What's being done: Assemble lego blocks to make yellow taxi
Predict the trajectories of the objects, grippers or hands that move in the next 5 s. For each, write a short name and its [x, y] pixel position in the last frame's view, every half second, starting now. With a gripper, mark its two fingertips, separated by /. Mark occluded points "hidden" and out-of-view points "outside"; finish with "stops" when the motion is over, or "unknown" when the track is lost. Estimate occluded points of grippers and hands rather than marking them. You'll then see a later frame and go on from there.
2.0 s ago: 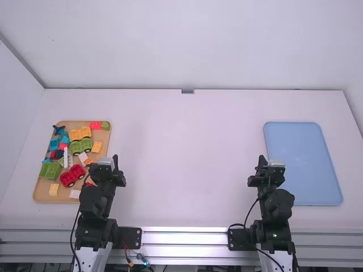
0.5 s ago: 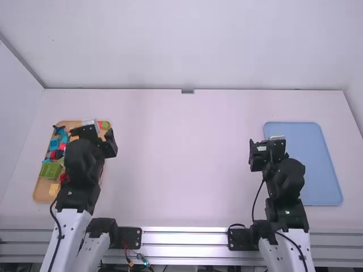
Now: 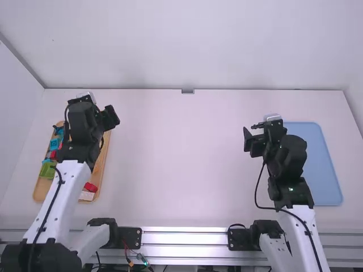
robot's left gripper: [91, 115]/[111, 107] [77, 113]/[93, 95] [76, 125]/[84, 105] [84, 136]/[82, 118] [83, 136]/[84, 117] [80, 134]/[81, 114] [69, 141]/[70, 121] [69, 138]/[70, 119] [73, 140]/[74, 120] [75, 142]/[74, 123] [75, 146]/[76, 128]
robot's right gripper: [244, 128]/[267, 123] [240, 121]/[267, 114] [240, 119]/[267, 114] [240, 118]/[267, 115] stops

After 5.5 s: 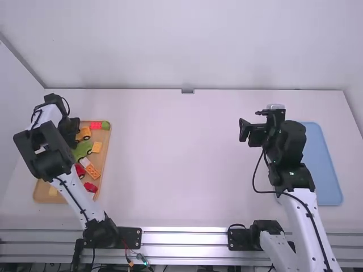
yellow wheeled car base: [81, 135] [80, 134] [80, 134] [81, 138] [82, 141] [82, 141] [82, 141] [83, 139] [96, 139] [116, 142] [137, 144]
green wheeled car base: [82, 151] [82, 151] [83, 153] [84, 156] [85, 158] [85, 158] [85, 158] [85, 158] hidden hidden hidden
orange rectangular brick: [93, 172] [92, 174] [92, 176] [93, 178] [94, 179] [94, 179] [94, 179] [94, 179] hidden hidden hidden
small white brick: [86, 163] [87, 164] [88, 166] [90, 167] [91, 168] [91, 168] [91, 168] [91, 168] hidden hidden hidden
robot's left gripper: [74, 147]/[76, 131] [74, 149]/[76, 134] [77, 148]/[77, 133] [80, 154]/[80, 140] [71, 145]/[71, 127] [75, 150]/[75, 133] [78, 152]/[77, 136] [78, 147]/[77, 135] [77, 146]/[75, 135] [84, 140]/[85, 127] [128, 151]/[132, 138]

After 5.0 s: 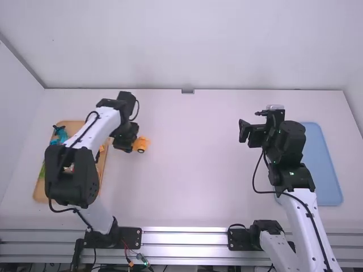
yellow wheeled car base: [137, 144] [155, 154] [174, 164] [182, 168] stops
robot's left gripper: [128, 151]/[132, 138] [164, 168]/[169, 156] [173, 172]/[177, 160] [175, 175]/[178, 162] [177, 176]/[179, 163] [175, 179]/[179, 161] [166, 177]/[173, 157] [127, 138]/[149, 127] [107, 123]/[132, 122] [89, 133]/[111, 123] [91, 146]/[108, 136]

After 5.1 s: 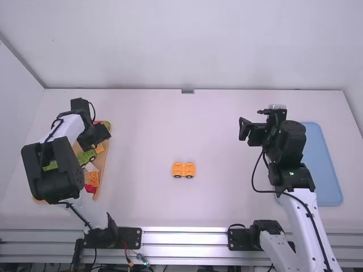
yellow sloped brick: [99, 147] [99, 147] [100, 147] [100, 147] [100, 147] [100, 147] [100, 147] hidden [169, 113] [190, 122] [191, 120]
robot's left gripper: [93, 147]/[107, 138] [93, 147]/[107, 139] [96, 147]/[107, 141] [94, 149]/[105, 143] [95, 152]/[105, 147] [98, 152]/[105, 148] [97, 152]/[103, 149] [103, 113]/[109, 112] [172, 115]/[174, 120] [189, 123]/[190, 128] [190, 122]/[190, 127]
robot's right gripper: [240, 119]/[266, 118] [240, 118]/[265, 118] [240, 118]/[265, 118] [240, 116]/[266, 117] [240, 116]/[266, 117] [240, 116]/[266, 117] [240, 115]/[266, 116] [223, 110]/[243, 104] [198, 123]/[201, 105] [191, 129]/[189, 115] [188, 127]/[187, 118]

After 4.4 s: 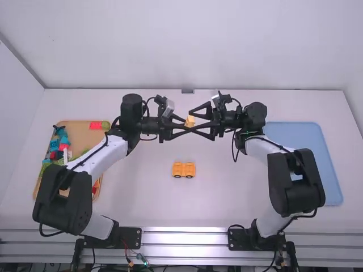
yellow sloped brick: [190, 122] [191, 121] [191, 120] [191, 119] [210, 123] hidden hidden hidden hidden [211, 172] [211, 172]
robot's left gripper: [189, 123]/[190, 128] [190, 122]/[190, 128] [190, 121]/[191, 126] [188, 114]/[192, 131] [168, 113]/[184, 122] [151, 107]/[167, 116] [135, 106]/[147, 115] [136, 106]/[148, 116] [137, 108]/[148, 117] [155, 128]/[159, 148] [177, 151]/[175, 174]
robot's right gripper: [192, 130]/[190, 113] [187, 127]/[186, 118] [189, 124]/[188, 117] [190, 120]/[190, 115] [210, 115]/[212, 115] [205, 146]/[209, 142] [210, 170]/[211, 165] [207, 172]/[208, 166] [207, 180]/[210, 160] [204, 166]/[205, 144] [209, 173]/[211, 151]

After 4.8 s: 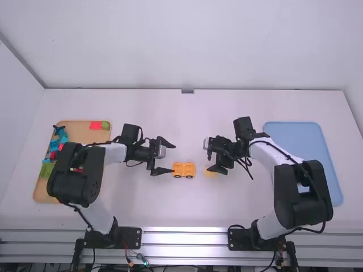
yellow sloped brick: [211, 172] [211, 172] [211, 172] [210, 170] [206, 167] [194, 168] [190, 168] stops
robot's left gripper: [175, 147]/[174, 170] [177, 153]/[175, 175] [178, 153]/[176, 176] [178, 153]/[176, 176] [183, 156]/[182, 179] [183, 160]/[183, 180] [186, 161]/[185, 173] stops
robot's right gripper: [208, 169]/[209, 147] [210, 178]/[212, 158] [208, 181]/[209, 163] [208, 176]/[208, 168] [204, 170]/[204, 164] [191, 170]/[190, 164] [189, 172]/[189, 166] [188, 170]/[188, 164] [188, 170]/[188, 164] [189, 169]/[189, 163] [190, 162]/[190, 162]

